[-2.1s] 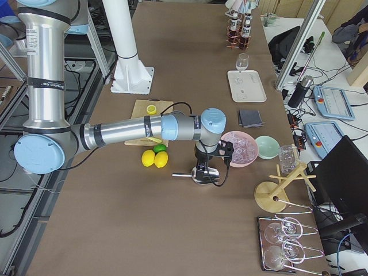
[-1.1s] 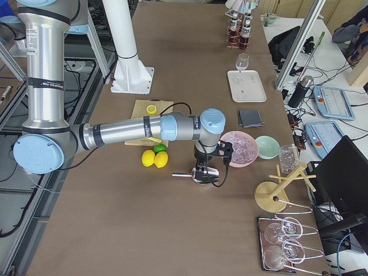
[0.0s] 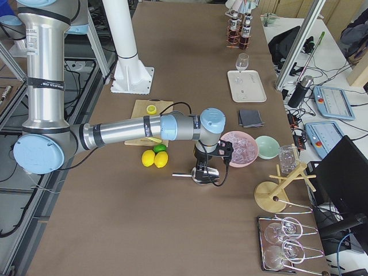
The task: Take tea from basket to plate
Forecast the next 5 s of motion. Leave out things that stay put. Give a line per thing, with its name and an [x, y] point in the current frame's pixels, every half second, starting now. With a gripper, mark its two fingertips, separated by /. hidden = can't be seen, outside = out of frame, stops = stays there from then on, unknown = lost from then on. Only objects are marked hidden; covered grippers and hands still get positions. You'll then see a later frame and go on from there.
robot's left gripper: outside outside outside outside outside outside outside/[237, 3] outside/[236, 3] outside/[239, 2] outside/[242, 2] outside/[242, 3]

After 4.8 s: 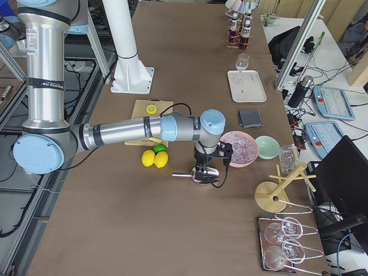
copper wire basket: [238, 33] [238, 32] [239, 30] [237, 28] [235, 26] [233, 25] [227, 30] [218, 38] [209, 46] [204, 50] [200, 53]
tea bottle with white cap: [245, 35] [246, 34] [247, 33] [247, 31] [245, 29] [243, 27] [236, 32] [228, 41] [220, 49] [216, 52] [213, 54]
tea bottle with white cap: [233, 30] [233, 28] [233, 27] [232, 25] [230, 23] [227, 21] [221, 26] [212, 34] [204, 42] [198, 45] [194, 48]
tea bottle with white cap: [245, 27] [244, 26] [243, 24] [241, 22] [239, 20] [236, 18] [230, 22] [223, 30] [215, 37] [208, 40] [204, 41]
robot's left gripper: outside/[242, 3] [249, 0]/[243, 3] outside/[245, 0] outside outside outside outside [225, 6]/[222, 7] [218, 13]/[215, 14] [210, 16]/[207, 16] [205, 18]/[202, 17]

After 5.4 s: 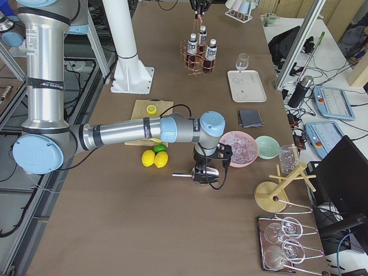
copper wire basket: [198, 56] [193, 60] [189, 64] [187, 65] [188, 66] [189, 66] [187, 70] stops
tea bottle with white cap: [209, 56] [204, 61] [199, 66] [197, 68] [196, 69] [196, 70] [194, 74] stops
tea bottle with white cap: [191, 51] [187, 55] [182, 59] [181, 61] [182, 61] [182, 61] [180, 64] stops
tea bottle with white cap: [201, 43] [198, 48] [195, 53] [194, 54] [196, 54] [197, 54] [195, 58] stops
robot's left gripper: [199, 22]/[196, 21] [195, 27]/[192, 26] [190, 32]/[187, 31] [191, 34]/[188, 33] [191, 34]/[188, 33] [190, 36]/[186, 35] [190, 40]/[187, 40] stops
robot's right gripper: [199, 161]/[196, 179] [199, 161]/[196, 179] [199, 162]/[196, 179] [201, 160]/[198, 177] [200, 159]/[199, 176] [202, 155]/[201, 172] [203, 156]/[202, 173] [205, 155]/[205, 172] [205, 156]/[205, 172] [208, 149]/[208, 166] [216, 121]/[215, 136]

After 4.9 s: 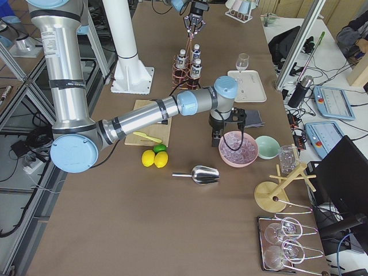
tea bottle with white cap: [195, 74] [195, 74] [194, 74] [194, 74] [194, 73] [195, 72] [195, 70] [196, 65] [203, 60] [210, 56] [224, 65]
robot's right gripper: [215, 128]/[214, 144] [215, 96]/[213, 110] [208, 83]/[208, 96] [209, 69]/[204, 81] [207, 58]/[202, 66] [198, 62]/[195, 68] [199, 59]/[196, 64] [201, 55]/[198, 60] [209, 49]/[205, 55] [218, 43]/[215, 49] [237, 49]/[235, 55]

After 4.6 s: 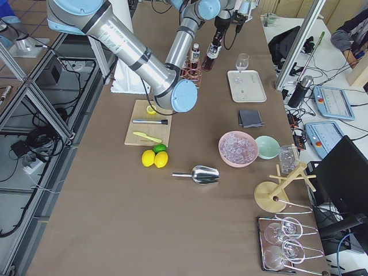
copper wire basket: [189, 68] [193, 65] [198, 60] [205, 47] [211, 38] [216, 32] [223, 27] [231, 23] [236, 22] [237, 25] [238, 26]
tea bottle with white cap: [212, 55] [228, 68] [243, 80] [247, 83] stops
tea bottle with white cap: [182, 64] [187, 60] [192, 55] [202, 43] [208, 35] [212, 29] [218, 24] [227, 21] [232, 21] [233, 22] [234, 23]
tea bottle with white cap: [194, 59] [200, 56] [205, 52] [213, 40] [218, 32] [221, 27] [227, 23] [237, 20] [242, 19] [243, 20] [244, 22]
robot's left gripper: [191, 39]/[188, 38] [192, 38]/[189, 37] [201, 27]/[197, 26] [213, 12]/[210, 12] [221, 2]/[218, 3] outside outside outside outside outside outside
robot's right gripper: [222, 44]/[219, 50] [243, 53]/[240, 59] [251, 67]/[250, 73] [255, 70]/[254, 77] [256, 72]/[255, 78] [255, 70]/[254, 77] [256, 66]/[255, 77] [257, 63]/[256, 75] [228, 83]/[227, 97] [214, 113]/[213, 128] [201, 136]/[200, 153]

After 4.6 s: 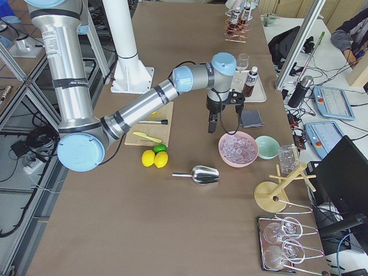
robot's left gripper: outside outside outside outside outside/[243, 0] outside outside outside outside outside outside
robot's right gripper: [210, 120]/[209, 136] [200, 138]/[199, 156] [200, 144]/[200, 162] [198, 162]/[196, 182] [197, 171]/[197, 192] [199, 169]/[200, 190] stops

